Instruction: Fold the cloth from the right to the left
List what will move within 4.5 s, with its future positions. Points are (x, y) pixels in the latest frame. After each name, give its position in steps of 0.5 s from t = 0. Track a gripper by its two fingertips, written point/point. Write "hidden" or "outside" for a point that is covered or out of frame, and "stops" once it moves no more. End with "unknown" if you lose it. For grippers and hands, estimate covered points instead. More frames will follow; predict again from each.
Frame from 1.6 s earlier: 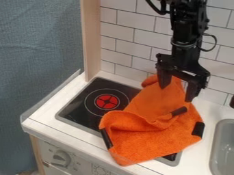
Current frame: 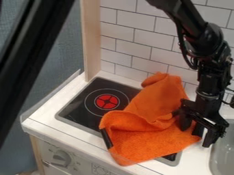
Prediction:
orange cloth: (154, 124) (154, 124) (152, 124) (148, 123) (144, 121) (140, 119) (137, 118) (133, 118) (134, 119) (137, 120)
black robot gripper: (183, 131)/(206, 147) (187, 133)/(201, 143) (185, 129)/(193, 135) (173, 114)/(180, 118) (162, 99)/(168, 102) (147, 89)/(153, 91) (126, 99)/(131, 101) (115, 112)/(122, 115) (108, 104)/(124, 110) (108, 78)/(129, 85)

